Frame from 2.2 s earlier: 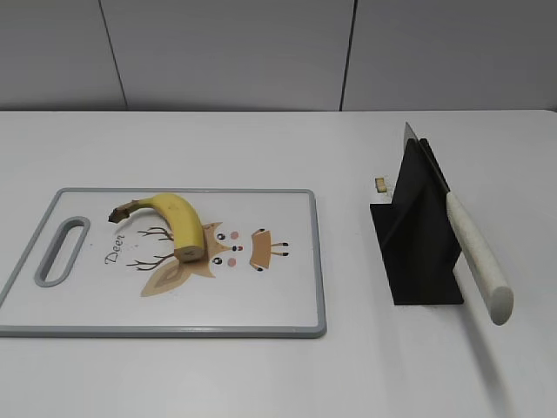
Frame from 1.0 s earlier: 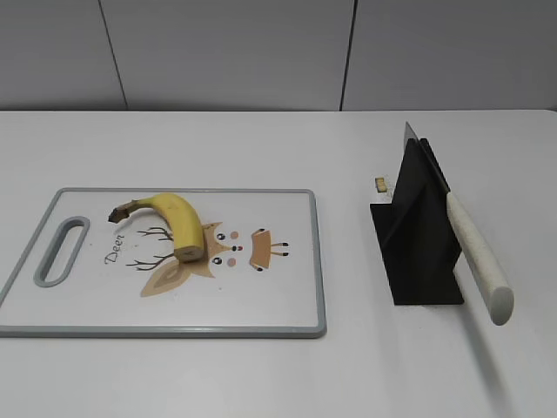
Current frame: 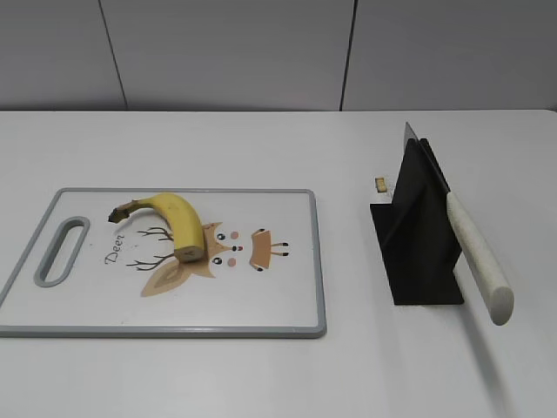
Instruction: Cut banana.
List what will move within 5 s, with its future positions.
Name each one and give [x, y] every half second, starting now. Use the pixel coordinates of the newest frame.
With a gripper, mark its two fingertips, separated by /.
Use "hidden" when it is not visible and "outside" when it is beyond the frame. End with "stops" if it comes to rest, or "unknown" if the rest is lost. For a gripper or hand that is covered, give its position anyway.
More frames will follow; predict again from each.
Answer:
white-handled knife: [456, 218] [456, 218] [456, 218] [456, 218] [456, 218] [456, 218] [456, 218] [457, 218] [460, 218] [466, 206] [478, 192]
robot's right gripper: outside outside outside outside [501, 268]/outside [459, 273]/[518, 269] [438, 274]/[491, 270] [439, 284]/[483, 281] [458, 291]/[477, 290] [461, 270]/[480, 269] [470, 244]/[490, 244]

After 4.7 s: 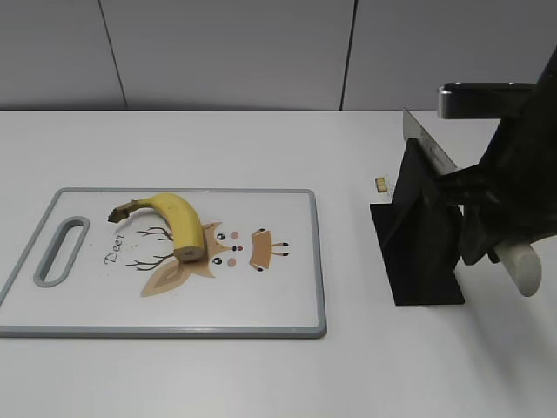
white-handled knife: [470, 199] [484, 186] [504, 151] [519, 96] [533, 42] [526, 38] [454, 33] [389, 48] [329, 75] [284, 101] [250, 125]
robot's left gripper: outside outside outside outside outside outside outside outside outside [11, 78]/[10, 158] [88, 83]/[79, 151]
robot's right gripper: [465, 259]/[485, 259] [479, 228]/[499, 229] [512, 173]/[533, 174] [534, 122]/[555, 122] [552, 65]/outside [553, 62]/outside [525, 68]/[541, 61] [467, 39]/[476, 26] [416, 72]/[419, 57] [345, 128]/[344, 112] [313, 151]/[310, 137]

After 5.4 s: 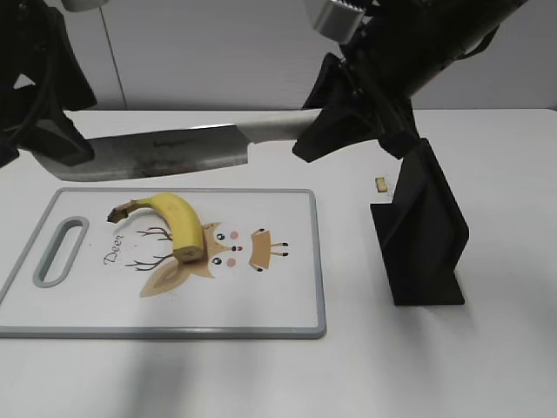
white-handled knife: [223, 145] [212, 138] [208, 135] [211, 144] [213, 153] [214, 162] [216, 185] [215, 203] [217, 210] [215, 214] [216, 220]
robot's left gripper: [96, 96]/[84, 162] [100, 112]/[85, 173] [84, 130]/[79, 151] [86, 147]/[86, 148] [101, 164]/[101, 164] [110, 178]/[110, 178] [121, 199]/[121, 199] [127, 214]/[127, 214] [134, 226]/[134, 226] [135, 227]/[135, 227] [137, 236]/[137, 237]
robot's right gripper: [298, 152]/[295, 138] [287, 145]/[285, 131] [283, 149]/[282, 135] [286, 153]/[287, 141] [287, 159]/[289, 148] [278, 168]/[279, 158] [280, 191]/[282, 182] [281, 208]/[283, 199] [284, 216]/[287, 206] [283, 219]/[286, 209] [285, 232]/[287, 221]

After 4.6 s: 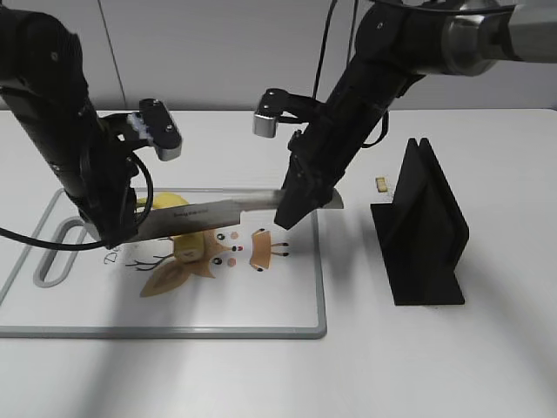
white-handled knife: [215, 214] [216, 221] [219, 228] [221, 223] [218, 183] [219, 179] [227, 172] [237, 141] [276, 85] [341, 72] [416, 87]
banana slice: [189, 250] [191, 250] [191, 249] [192, 243] [181, 204] [180, 201] [188, 194] [193, 162] [216, 101] [270, 63] [340, 59]
robot's left gripper: [135, 228]/[135, 229] [138, 237]/[138, 238] [147, 258]/[147, 258] [144, 245]/[144, 245] [128, 203]/[128, 204] [124, 197]/[124, 198] [111, 149]/[121, 195] [38, 73]/[70, 120] outside outside outside
robot's right gripper: [283, 222]/[285, 211] [286, 234]/[288, 223] [287, 245]/[290, 233] [288, 233]/[290, 220] [286, 196]/[289, 182] [287, 190]/[289, 177] [286, 180]/[286, 171] [291, 144]/[292, 135] [318, 95]/[323, 87] [365, 103]/[378, 98] [428, 118]/[444, 117]

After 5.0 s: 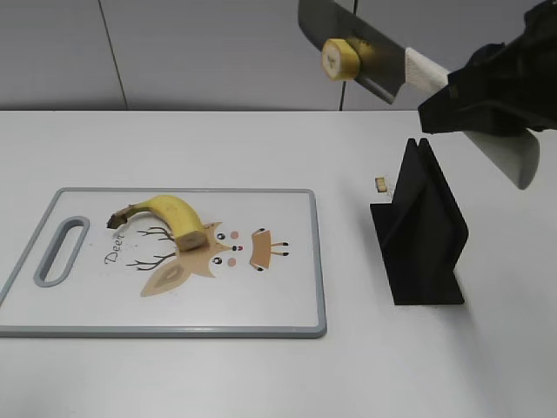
white-handled knife: [416, 87] [494, 103] [493, 141] [489, 169] [481, 183] [473, 198] [466, 210] [459, 219] stops
banana slice: [340, 59] [433, 77] [433, 114] [433, 136] [432, 142] [431, 147] [430, 151] stops
robot's right gripper: [428, 118]/[444, 117] [514, 146]/[532, 146] [517, 176]/[536, 177] [487, 194]/[505, 195] [476, 201]/[494, 203] [473, 219]/[491, 221] [464, 234]/[482, 236] [452, 236]/[484, 240] [438, 235]/[491, 236] [478, 154]/[539, 128] outside

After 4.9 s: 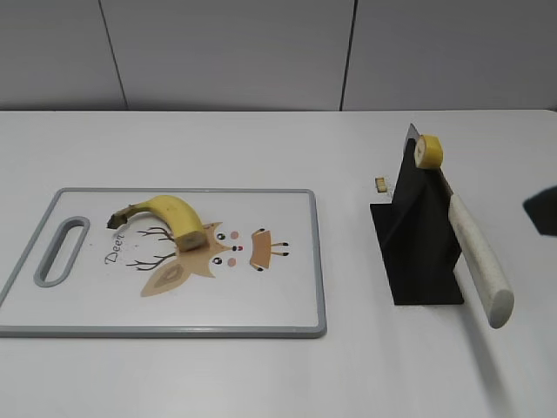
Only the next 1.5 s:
robot's right gripper: [544, 211]/outside outside outside outside

